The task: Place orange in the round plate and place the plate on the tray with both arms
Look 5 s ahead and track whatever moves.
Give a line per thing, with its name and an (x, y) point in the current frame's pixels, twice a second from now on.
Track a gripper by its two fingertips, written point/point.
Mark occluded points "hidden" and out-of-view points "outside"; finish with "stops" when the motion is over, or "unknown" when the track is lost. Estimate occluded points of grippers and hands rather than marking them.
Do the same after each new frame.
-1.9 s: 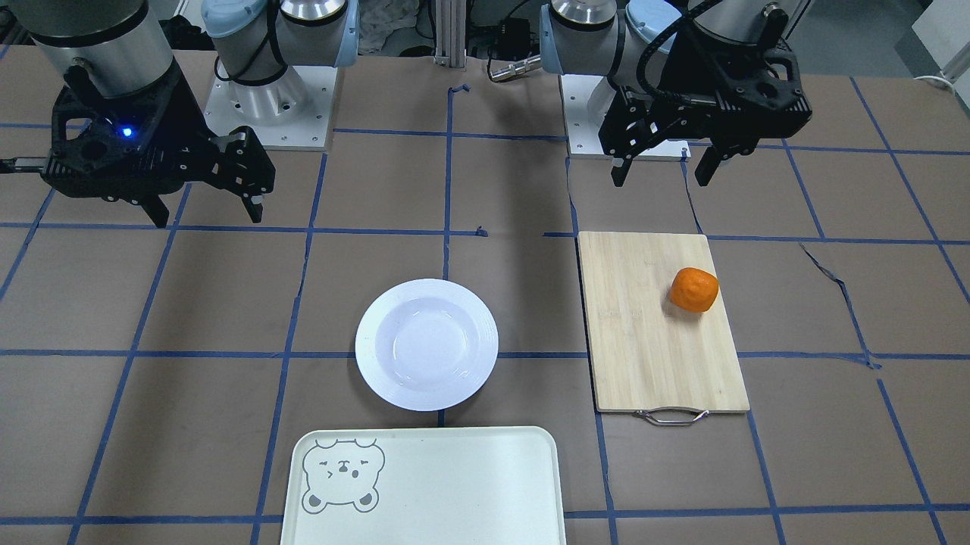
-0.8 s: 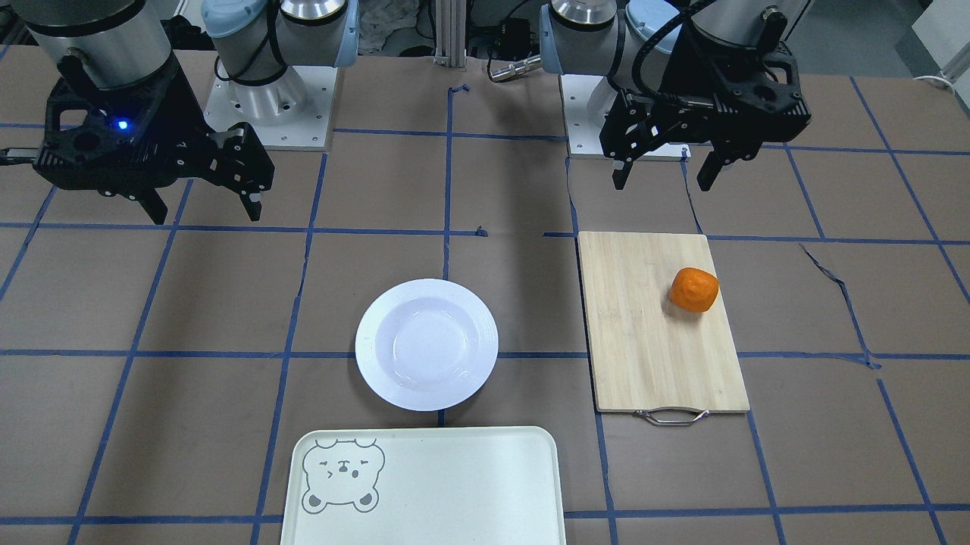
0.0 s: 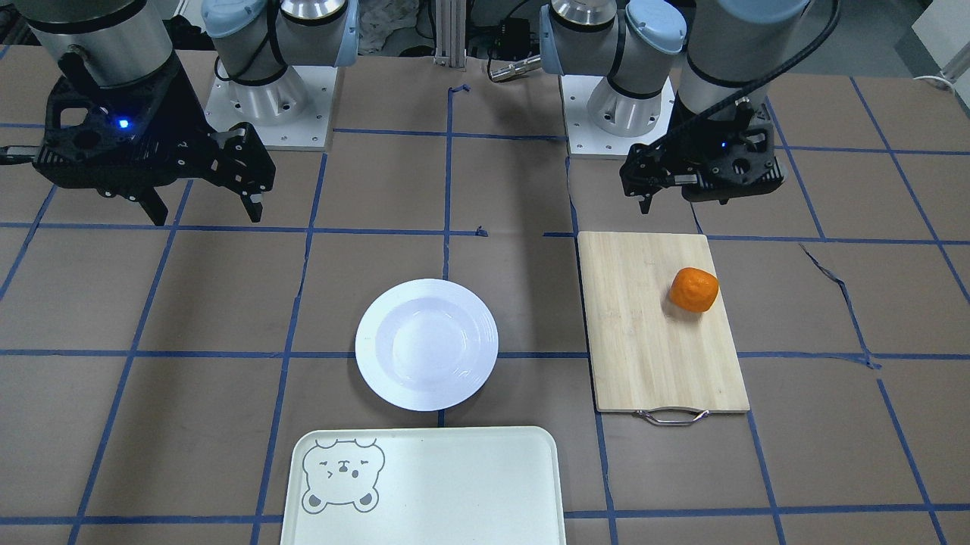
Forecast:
orange: (694, 289) (694, 289) (694, 289) (693, 291) (689, 294) (671, 300) (653, 306) (592, 312) (503, 318) (459, 325) (429, 332)
robot's left gripper: (718, 199)/(648, 208) (726, 226)/(665, 238) (723, 270)/(664, 268) (726, 294)/(670, 287) (721, 289)/(669, 281) (715, 290)/(673, 284) (695, 304)/(652, 299) (621, 311)/(577, 314) (529, 308)/(487, 317) (465, 317)/(424, 329) (448, 325)/(408, 336)

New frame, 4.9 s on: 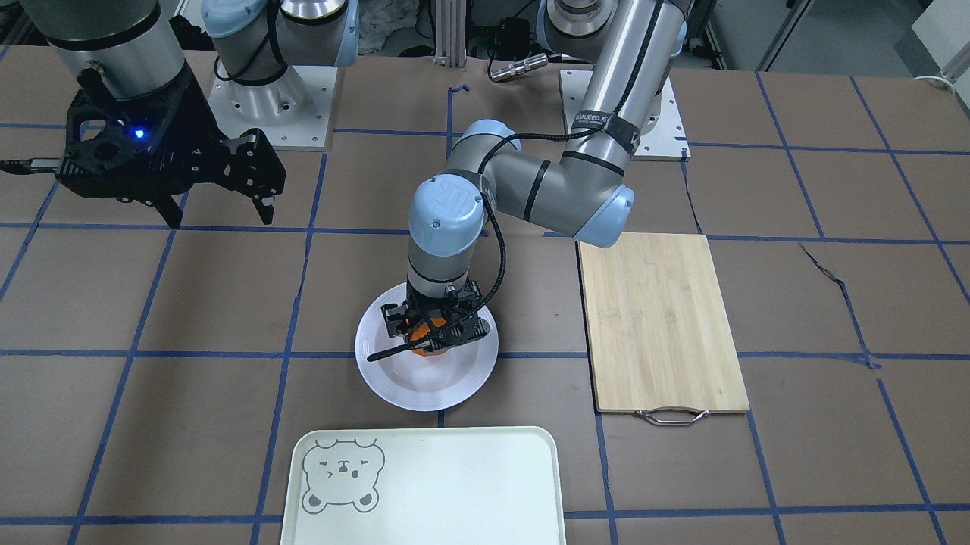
orange: (429, 332) (428, 333) (427, 333) (427, 333) (427, 333) (427, 333) (428, 334) (429, 335) (429, 335) (429, 337) (429, 352)
robot's left gripper: (449, 324)/(409, 336) (455, 322)/(404, 336) (462, 318)/(407, 331) (493, 286)/(433, 295) (518, 223)/(451, 227) (542, 181)/(469, 177) (621, 215)/(549, 207) (696, 225)/(623, 224) (708, 222)/(633, 221) (715, 222)/(640, 222) (716, 221)/(641, 220)
robot's right gripper: (266, 218)/(182, 222) (259, 222)/(177, 226) (263, 232)/(185, 235) (293, 269)/(224, 271) (352, 299)/(300, 300) (381, 322)/(335, 321) (398, 324)/(355, 323) (403, 324)/(367, 323) (397, 327)/(377, 326) (390, 330)/(384, 329) (387, 342)/(384, 342)

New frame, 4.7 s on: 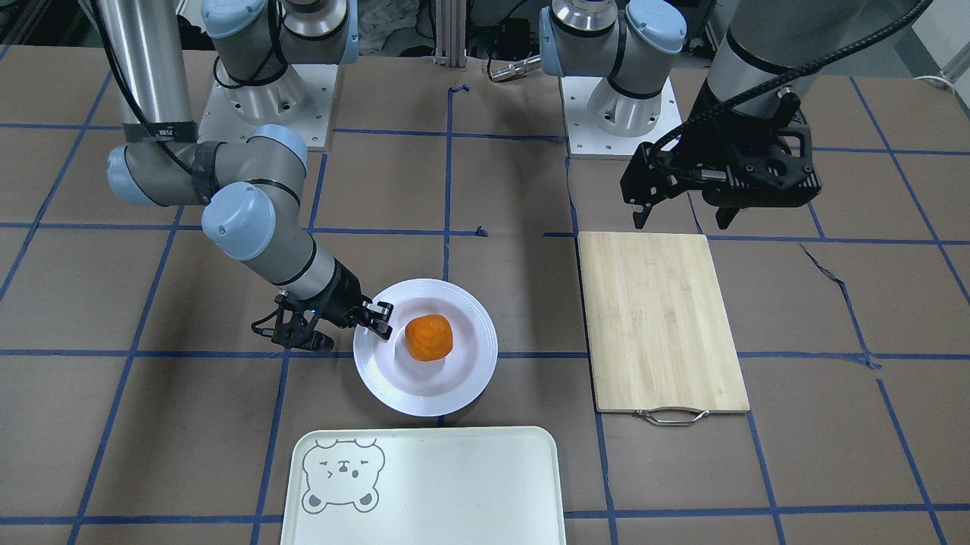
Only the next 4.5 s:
orange: (429, 338) (429, 364) (429, 391) (431, 434) (433, 483) (435, 531) (432, 521) (430, 511) (427, 503) (427, 503)
round white plate: (424, 347) (423, 374) (422, 401) (426, 439) (432, 480) (438, 520) stops
robot's left gripper: (716, 222)/(640, 222) (717, 220)/(641, 220) (716, 221)/(641, 220) (717, 221)/(641, 220) (713, 219)/(636, 218) (709, 216)/(633, 214) (706, 218)/(624, 212) (708, 215)/(625, 209) (705, 214)/(624, 209) (701, 206)/(622, 202)
robot's right gripper: (389, 335)/(384, 334) (385, 349)/(382, 348) (382, 373)/(379, 372) (383, 464)/(380, 464) (385, 515)/(382, 514) (378, 508)/(351, 497) (292, 494)/(244, 477) (240, 352)/(165, 344) (261, 226)/(171, 220) (280, 209)/(192, 212)

